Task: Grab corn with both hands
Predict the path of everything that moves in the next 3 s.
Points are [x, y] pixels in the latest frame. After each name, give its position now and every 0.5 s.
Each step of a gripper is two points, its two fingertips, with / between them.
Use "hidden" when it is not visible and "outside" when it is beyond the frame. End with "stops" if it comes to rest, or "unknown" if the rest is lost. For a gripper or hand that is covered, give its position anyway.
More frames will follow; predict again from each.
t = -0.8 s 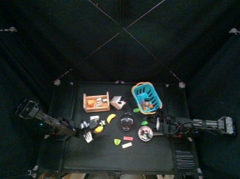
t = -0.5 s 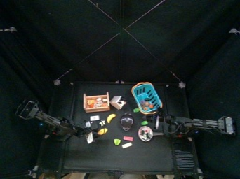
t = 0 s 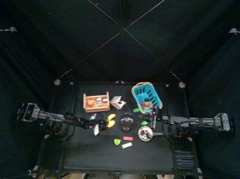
yellow toy corn: [111, 124] [118, 123] [123, 122] [124, 123] stops
robot's left gripper: [106, 123]/[107, 129] [114, 121]/[115, 127] [118, 121]/[119, 127] [120, 121]/[120, 127] stops
robot's right gripper: [142, 121]/[142, 121] [137, 124]/[138, 122] [132, 128]/[133, 121] [130, 129]/[131, 121] [130, 131]/[131, 122] stops

